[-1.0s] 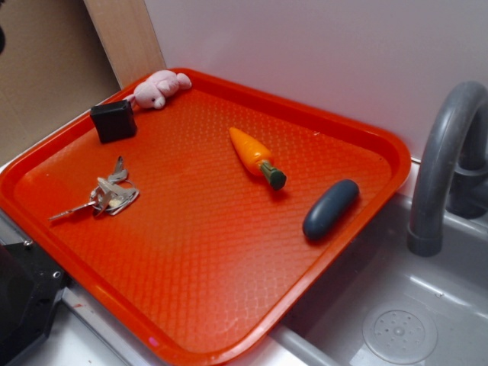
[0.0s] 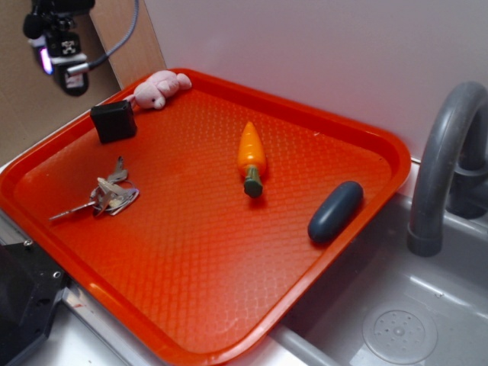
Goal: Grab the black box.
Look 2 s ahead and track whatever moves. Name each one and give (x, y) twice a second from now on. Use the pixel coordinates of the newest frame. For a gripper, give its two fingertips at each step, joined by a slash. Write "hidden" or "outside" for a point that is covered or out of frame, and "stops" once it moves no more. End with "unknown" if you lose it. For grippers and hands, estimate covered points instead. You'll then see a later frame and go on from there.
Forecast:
black box: (114, 121) (114, 121) (114, 121) (110, 111) (90, 62)
robot's right gripper: (50, 70)/(69, 87) (85, 67)/(101, 89) (104, 91)/(116, 117) (120, 120)/(124, 145) (113, 72)/(122, 91)

